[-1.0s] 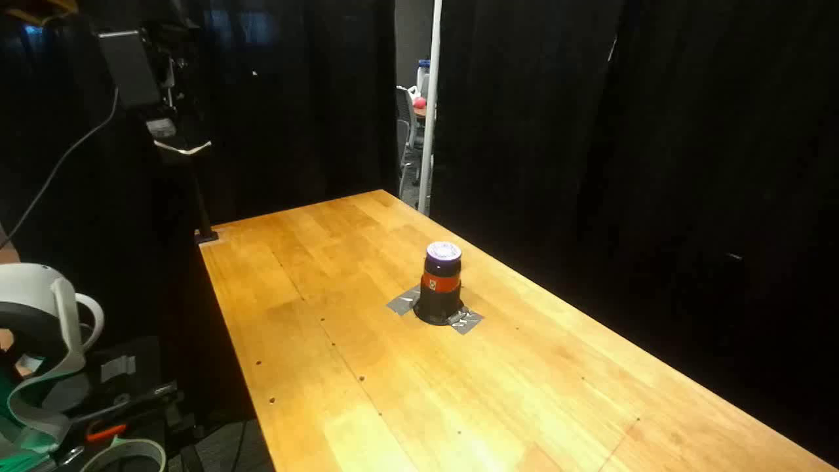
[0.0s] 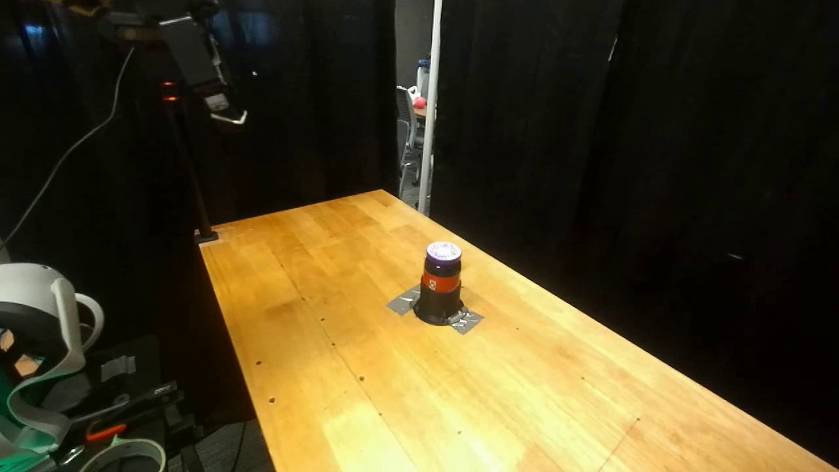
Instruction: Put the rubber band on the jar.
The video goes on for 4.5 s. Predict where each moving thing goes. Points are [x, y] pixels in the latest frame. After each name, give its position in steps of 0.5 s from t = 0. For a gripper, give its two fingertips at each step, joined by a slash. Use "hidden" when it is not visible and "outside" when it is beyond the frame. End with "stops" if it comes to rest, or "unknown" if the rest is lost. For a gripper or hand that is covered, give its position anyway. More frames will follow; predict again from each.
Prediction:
thin beige rubber band: [231, 118] [333, 148] [423, 177] [436, 207] [450, 236] [456, 256] [449, 258] [442, 261] [434, 266] [437, 265]
gripper: [241, 129]/[246, 122] [371, 142]/[359, 126] [434, 186]/[419, 172] [452, 223]/[442, 207] [462, 246]/[455, 228] [468, 268]/[463, 249] [455, 273]/[453, 253] [436, 268]/[436, 247] [410, 279]/[413, 257] [414, 272]/[415, 257]

